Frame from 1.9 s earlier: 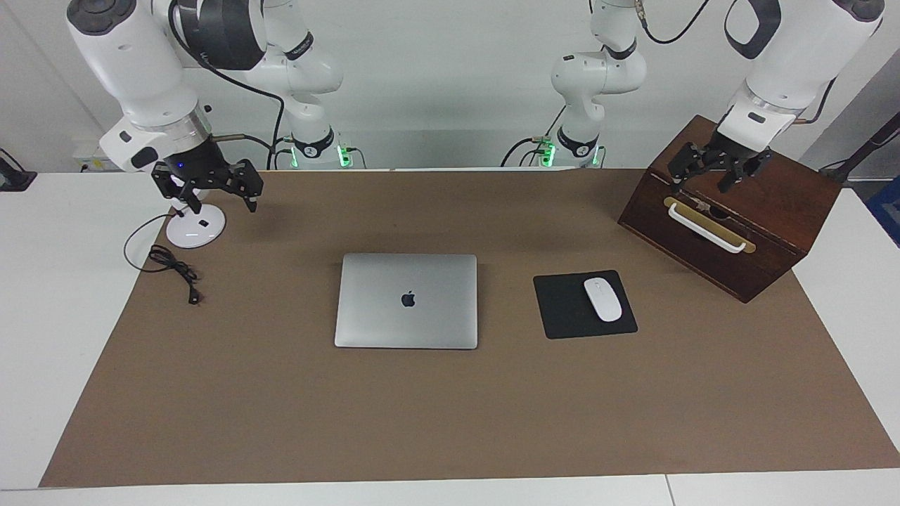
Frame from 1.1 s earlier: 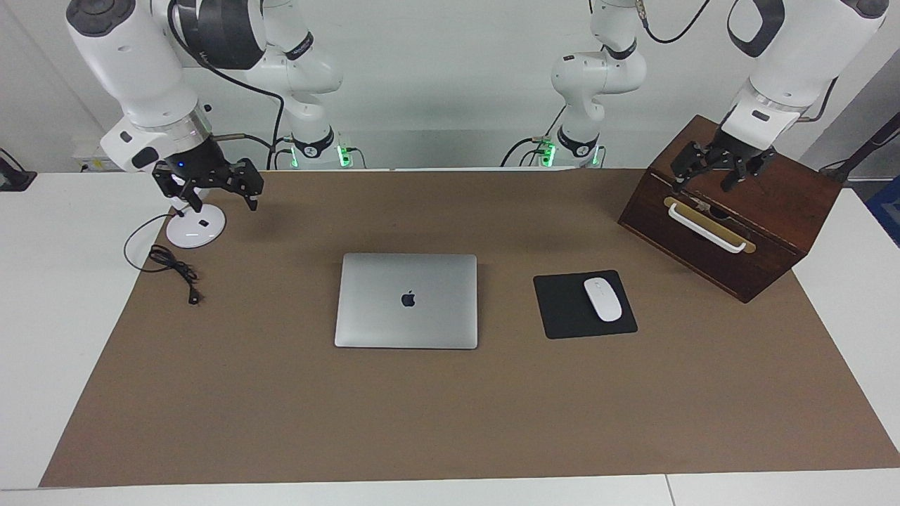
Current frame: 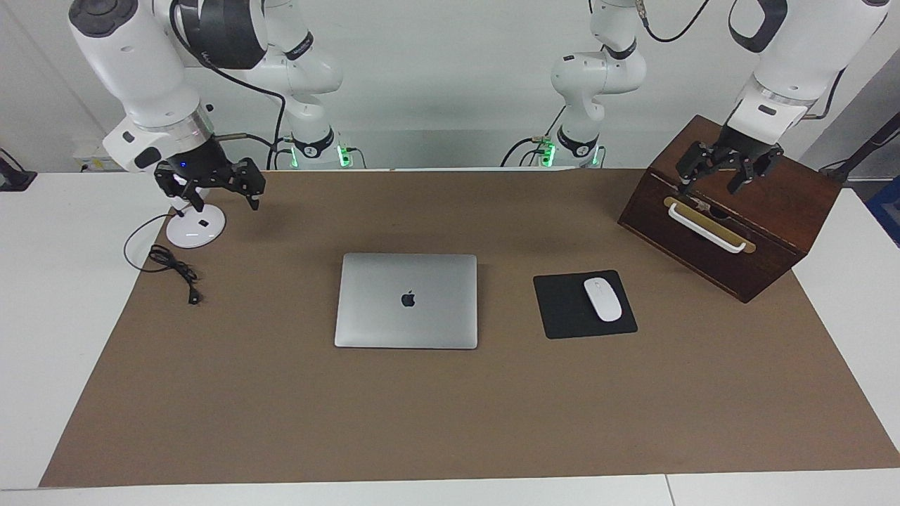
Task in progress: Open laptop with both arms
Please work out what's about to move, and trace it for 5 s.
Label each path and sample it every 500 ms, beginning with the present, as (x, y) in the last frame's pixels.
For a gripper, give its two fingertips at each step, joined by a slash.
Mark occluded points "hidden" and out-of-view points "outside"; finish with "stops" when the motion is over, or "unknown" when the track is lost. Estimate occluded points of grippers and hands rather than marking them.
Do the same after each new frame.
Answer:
robot's left gripper: (685, 190)/(730, 189) (693, 195)/(725, 194) (713, 200)/(714, 200) (713, 200)/(713, 200) (680, 219)/(681, 219) (592, 226)/(592, 227) (548, 232)/(548, 232) (518, 253)/(519, 254) (494, 246)/(494, 246) (477, 237)/(477, 237) (464, 242)/(464, 242)
robot's right gripper: (203, 208)/(254, 206) (204, 208)/(255, 206) (226, 210)/(268, 207) (268, 210)/(306, 210) (297, 203)/(329, 209) (335, 201)/(360, 212) (369, 216)/(387, 230) (384, 236)/(397, 249) (392, 243)/(402, 256) (400, 248)/(410, 263) (400, 250)/(409, 264)

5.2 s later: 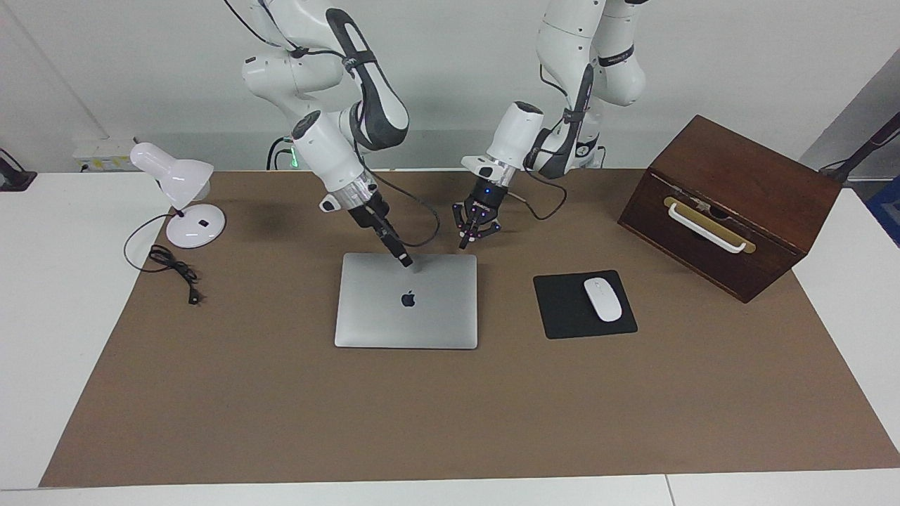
robot's left gripper: (461, 249)/(461, 249) (462, 258)/(462, 259) (464, 268)/(465, 268) stops
robot's right gripper: (399, 250)/(408, 264) (399, 250)/(408, 264) (398, 249)/(407, 264) (392, 253)/(403, 266) (396, 257)/(406, 270) (399, 263)/(409, 276) (397, 271)/(407, 282) (390, 285)/(399, 295) (383, 297)/(392, 307) (383, 305)/(392, 313) (369, 315)/(379, 324)

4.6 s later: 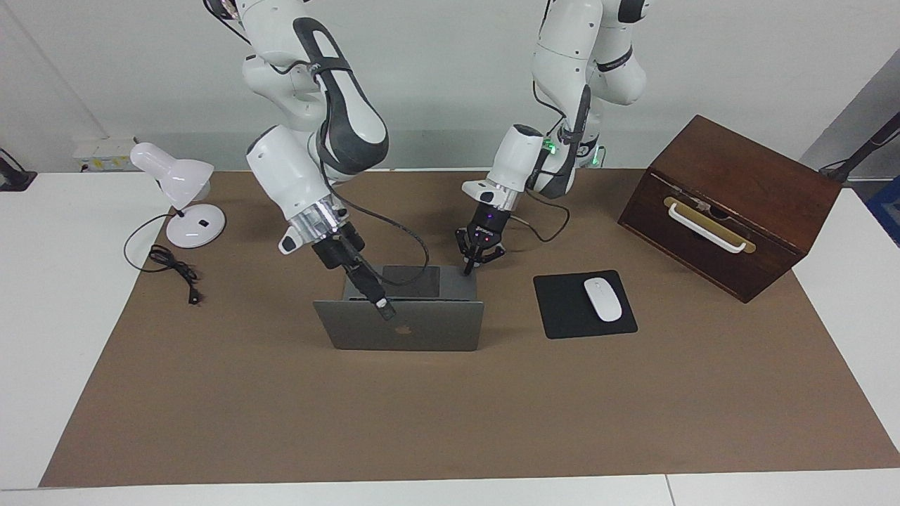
robot's left gripper: (466, 274)/(467, 275) (466, 274)/(467, 275) (466, 274)/(467, 275) (466, 274)/(467, 275) (468, 275)/(468, 275) (487, 255)/(487, 255) (520, 227)/(521, 227) (553, 189)/(571, 194) (591, 169)/(635, 177) (659, 173)/(700, 173) (672, 167)/(714, 167)
robot's right gripper: (381, 308)/(390, 316) (370, 316)/(380, 325) (386, 300)/(400, 310) (358, 263)/(390, 267) (307, 225)/(350, 226) (283, 201)/(328, 199) (275, 200)/(320, 200) (237, 212)/(284, 209) (234, 194)/(283, 190) (225, 196)/(274, 194) (198, 197)/(246, 197)

